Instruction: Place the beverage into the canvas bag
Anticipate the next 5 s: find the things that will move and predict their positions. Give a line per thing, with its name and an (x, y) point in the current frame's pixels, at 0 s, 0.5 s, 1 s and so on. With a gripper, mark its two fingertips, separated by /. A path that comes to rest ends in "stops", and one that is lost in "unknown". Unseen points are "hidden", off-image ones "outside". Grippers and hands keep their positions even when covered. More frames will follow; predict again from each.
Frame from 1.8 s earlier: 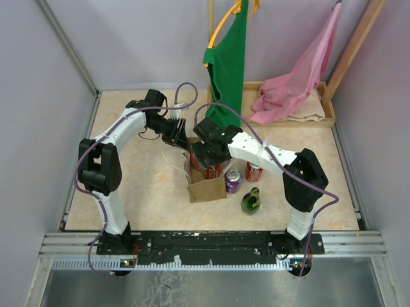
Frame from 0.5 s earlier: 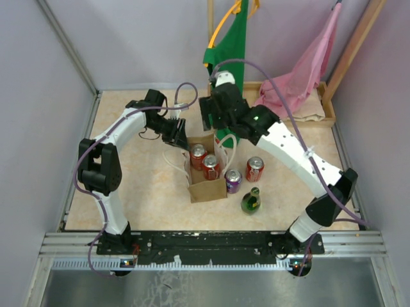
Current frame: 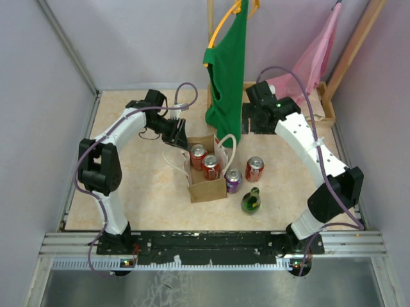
red cola can: (254, 169) (254, 169) (254, 169) (254, 168) (255, 133) (241, 117) (208, 133) (194, 155) (193, 166) (193, 170) (195, 174)
robot's right gripper: (248, 132)/(268, 132) (245, 160)/(265, 160) (246, 170)/(265, 169) (250, 166)/(264, 166) (250, 133)/(266, 133) (241, 114)/(256, 113) (202, 135)/(216, 130) (191, 154)/(204, 147) (190, 164)/(202, 157) (191, 170)/(203, 162) (190, 170)/(200, 161)

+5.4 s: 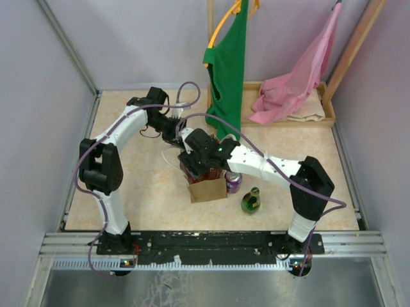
robot's right gripper: (191, 173)/(201, 163) (189, 173)/(200, 163) (187, 171)/(197, 162) (188, 172)/(199, 162) (187, 157)/(202, 145) (242, 118)/(263, 116) (239, 157)/(258, 155) (227, 170)/(246, 168) (226, 178)/(246, 175) (225, 180)/(244, 177) (226, 180)/(242, 177)

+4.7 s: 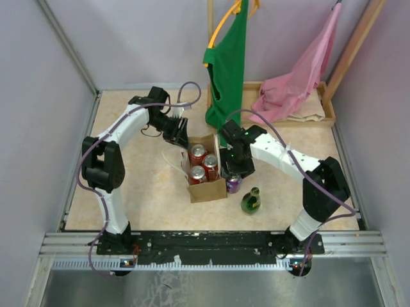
purple soda can: (233, 181) (235, 180) (243, 174) (254, 146) (234, 113) (208, 136) (210, 168) (213, 170) (216, 172) (216, 174) (215, 178)
robot's right gripper: (226, 180)/(241, 177) (227, 180)/(242, 177) (237, 174)/(252, 173) (251, 143)/(267, 143) (233, 104)/(250, 104) (198, 132)/(213, 129) (204, 166)/(219, 160) (210, 170)/(225, 164) (211, 173)/(226, 167) (209, 177)/(223, 170) (208, 181)/(223, 174)

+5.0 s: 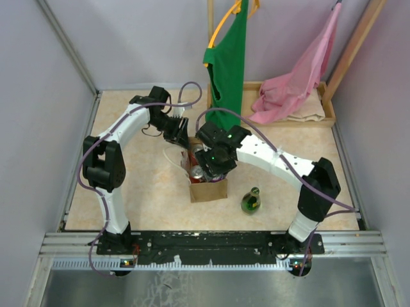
robot's right gripper: (208, 180)/(223, 173) (210, 184)/(224, 177) (206, 174)/(225, 165) (219, 137)/(241, 132) (241, 169)/(259, 166) (250, 185)/(265, 183) (248, 192)/(263, 191) (251, 194)/(259, 193) (251, 194)/(259, 193) (252, 193)/(259, 193) (253, 191)/(260, 190)

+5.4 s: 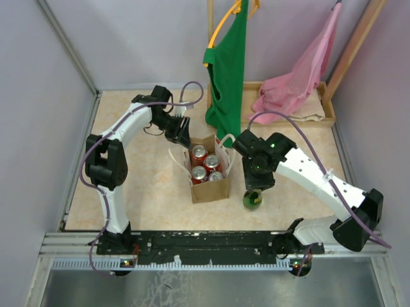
green glass bottle: (252, 198) (252, 198) (250, 197) (247, 196) (243, 189) (237, 180) (227, 168) (217, 161) (217, 151) (220, 143) (220, 141)
robot's right gripper: (251, 190)/(261, 189) (252, 190)/(260, 189) (253, 190)/(260, 189) (250, 186)/(257, 187) (248, 177)/(255, 178) (246, 170)/(254, 171) (239, 158)/(246, 159) (228, 150)/(235, 151) (223, 137)/(229, 138) (227, 130)/(234, 130) (227, 126)/(234, 126)

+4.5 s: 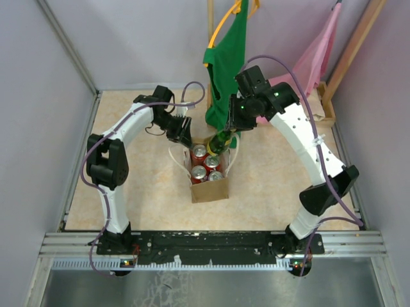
robot's right gripper: (227, 129)/(234, 129) (227, 125)/(234, 125) (226, 121)/(232, 121) (224, 120)/(231, 119) (221, 119)/(228, 119) (217, 115)/(224, 114) (217, 117)/(224, 115) (214, 118)/(220, 116) (215, 119)/(222, 117) (217, 122)/(223, 119) (218, 127)/(224, 125)

